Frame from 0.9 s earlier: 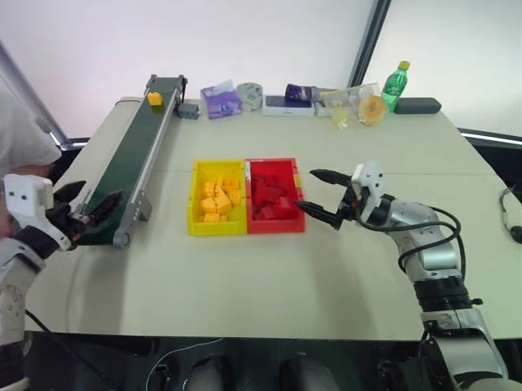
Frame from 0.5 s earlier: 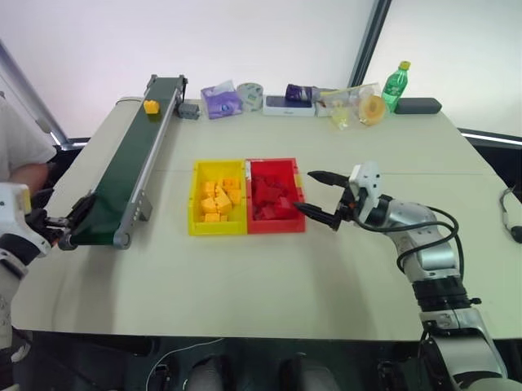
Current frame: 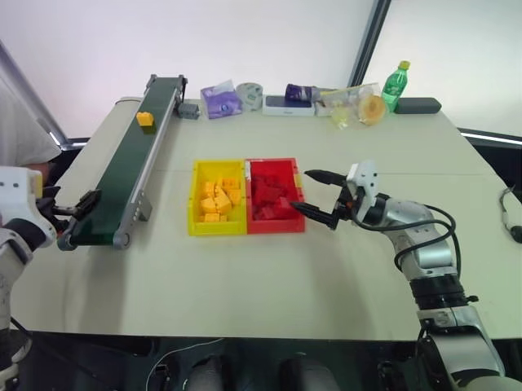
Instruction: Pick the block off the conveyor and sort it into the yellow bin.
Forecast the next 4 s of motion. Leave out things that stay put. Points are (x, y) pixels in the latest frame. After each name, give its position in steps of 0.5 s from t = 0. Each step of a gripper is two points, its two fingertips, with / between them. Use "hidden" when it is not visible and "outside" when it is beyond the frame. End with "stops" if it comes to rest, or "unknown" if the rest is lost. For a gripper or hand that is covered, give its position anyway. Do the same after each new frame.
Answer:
yellow toy block: (144, 119) (137, 133) (130, 148) (121, 165) (112, 185) (131, 167) (192, 171) (213, 177) (227, 207)
left gripper: (60, 187)/(100, 191) (75, 179)/(113, 184) (80, 178)/(118, 181) (89, 179)/(123, 179) (104, 180)/(130, 181) (127, 163)/(152, 165) (189, 164)/(210, 172) (212, 168)/(229, 177) (202, 161)/(225, 177)

